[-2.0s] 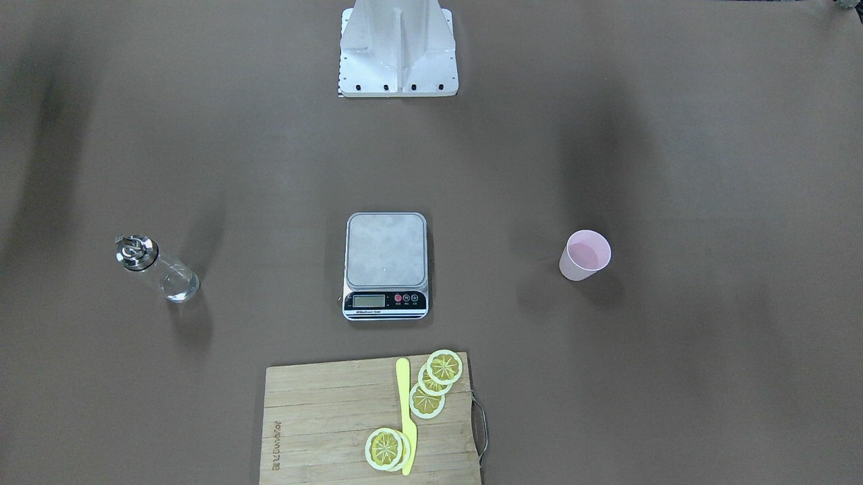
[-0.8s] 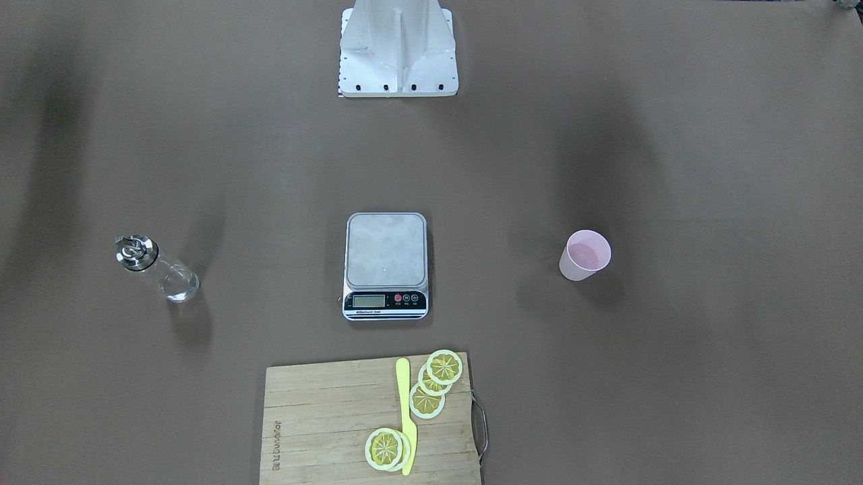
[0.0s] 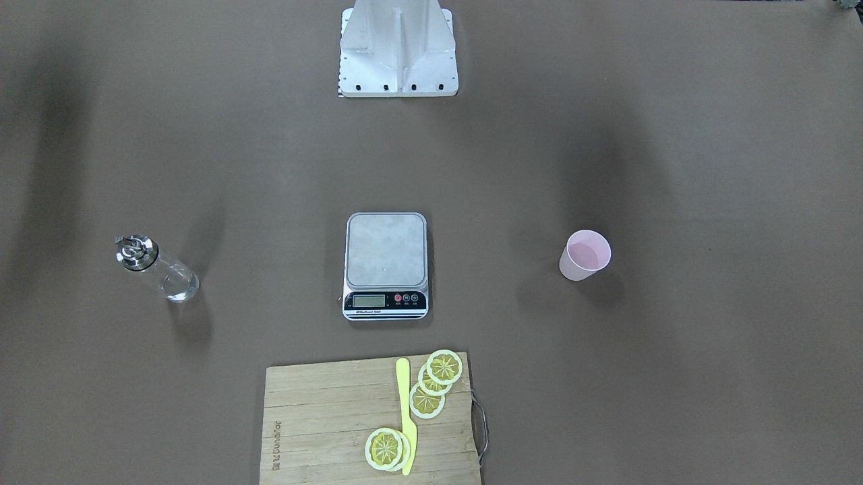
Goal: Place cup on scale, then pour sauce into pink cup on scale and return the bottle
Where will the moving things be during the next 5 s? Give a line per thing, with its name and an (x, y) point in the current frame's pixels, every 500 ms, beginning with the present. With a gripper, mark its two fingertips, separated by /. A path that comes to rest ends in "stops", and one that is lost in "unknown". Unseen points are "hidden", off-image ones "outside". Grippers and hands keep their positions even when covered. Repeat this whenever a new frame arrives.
pink plastic cup: (584, 255) (584, 255) (584, 255) (584, 255) (584, 255) (580, 252) (578, 250) (539, 242) (462, 228) (417, 226) (394, 231)
right gripper: outside outside (718, 206)/(771, 226) (655, 223)/(701, 235) (592, 240)/(632, 245) (598, 246)/(610, 248) (599, 245)/(605, 247) (560, 236)/(566, 239) (482, 220)/(489, 223) (436, 217)/(442, 219) (410, 221)/(416, 222)

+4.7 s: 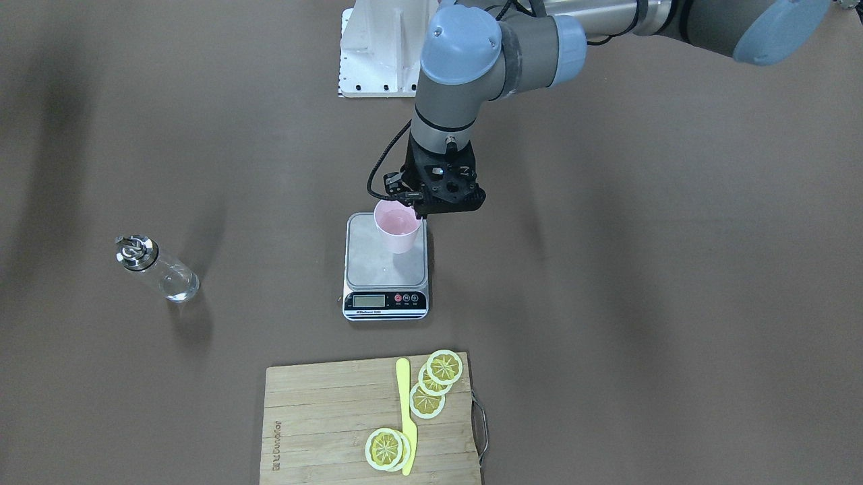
pink plastic cup: (398, 226) (391, 236) (388, 239) (387, 239) (385, 238) stops
right gripper: (415, 216)/(422, 218) (404, 225)/(411, 226) (399, 228)/(406, 228) (397, 227)/(405, 227) (394, 226)/(405, 226) (387, 226)/(413, 225) (380, 225)/(422, 224) (450, 223)/(506, 226) (600, 219)/(666, 231) (742, 216)/(817, 236) outside

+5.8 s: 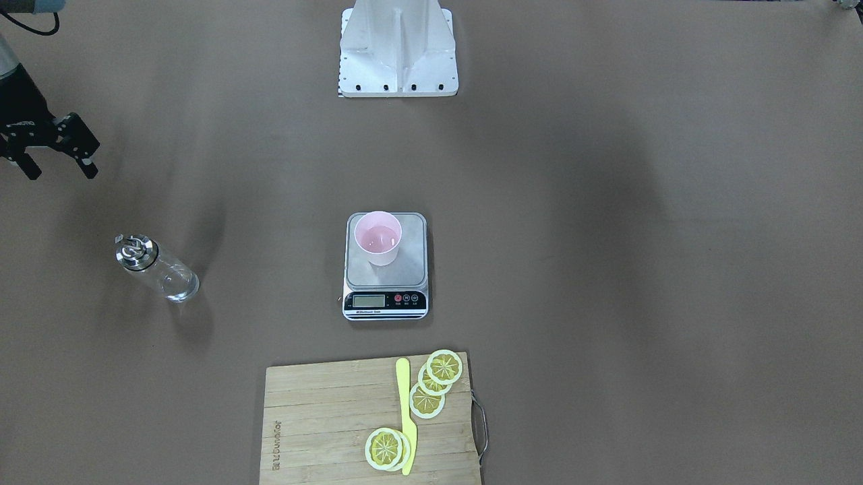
left gripper: (34, 176)/(92, 175) (73, 187)/(130, 186) (112, 197)/(169, 196) (141, 209)/(198, 208) (144, 223)/(201, 222) (147, 238)/(204, 236) (147, 252)/(204, 251) (145, 265)/(202, 265) (143, 276)/(200, 276) (141, 279)/(197, 280) (140, 280)/(194, 281)

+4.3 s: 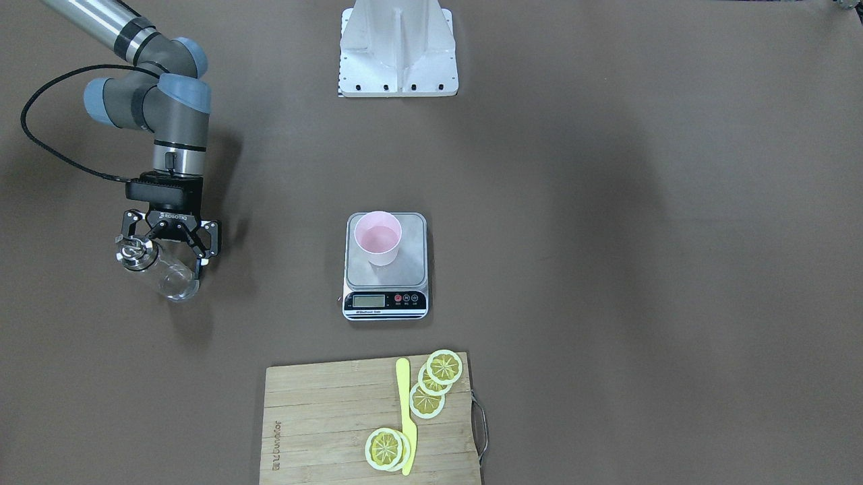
clear glass bottle with metal spout: (158, 268) (155, 269) (157, 269) (159, 269) (160, 269) (161, 269) (163, 269) (174, 268) (196, 264) (223, 257) (243, 249)
left gripper: (142, 279)/(198, 279) (140, 280)/(194, 281) (141, 279)/(195, 281) (142, 278)/(196, 281) (143, 278)/(197, 280) (142, 278)/(195, 281) (142, 278)/(194, 281) (148, 275)/(201, 280) (162, 270)/(217, 276) (183, 262)/(235, 265) (198, 254)/(248, 256)

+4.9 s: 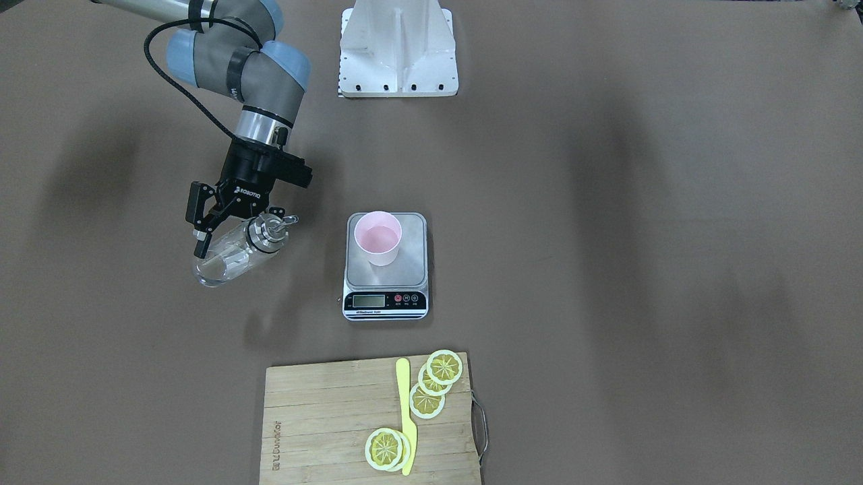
clear glass bottle with metal spout: (243, 251) (243, 244) (243, 238) (244, 236) (258, 237) (271, 238) (274, 241) (269, 244) stops
left gripper: (198, 256)/(249, 257) (198, 247)/(242, 251) (197, 239)/(234, 245) (199, 236)/(228, 243) (212, 236)/(240, 243) (226, 236)/(251, 243) (228, 237)/(253, 243) (222, 239)/(248, 243) (221, 239)/(245, 245) (223, 239)/(242, 248) (222, 239)/(238, 252)

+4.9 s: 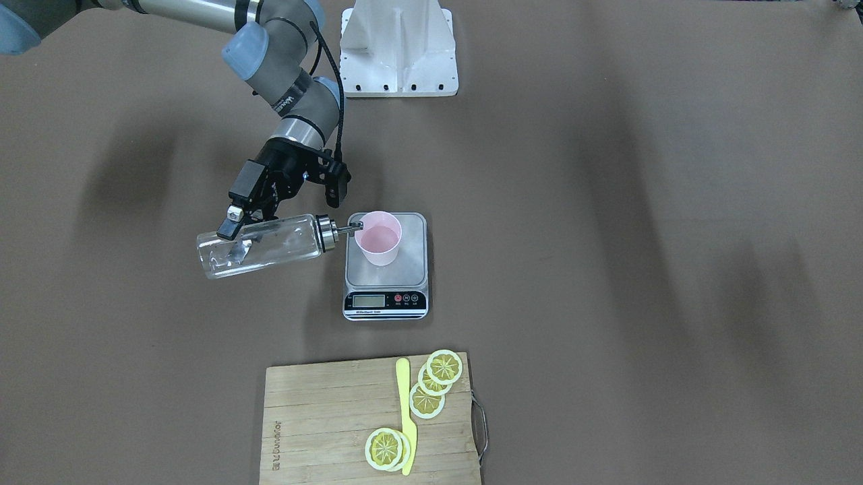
clear glass bottle with metal spout: (268, 245) (262, 247) (256, 250) (253, 250) (251, 250) (249, 249) (246, 245) (243, 239) (240, 231) (238, 215) (236, 199)
left gripper: (224, 238)/(240, 251) (217, 240)/(231, 257) (211, 242)/(221, 263) (207, 242)/(216, 266) (205, 242)/(214, 266) (203, 241)/(212, 267) (199, 238)/(210, 264) (194, 232)/(207, 259) (190, 225)/(206, 251) (187, 212)/(213, 229) (184, 199)/(220, 206)

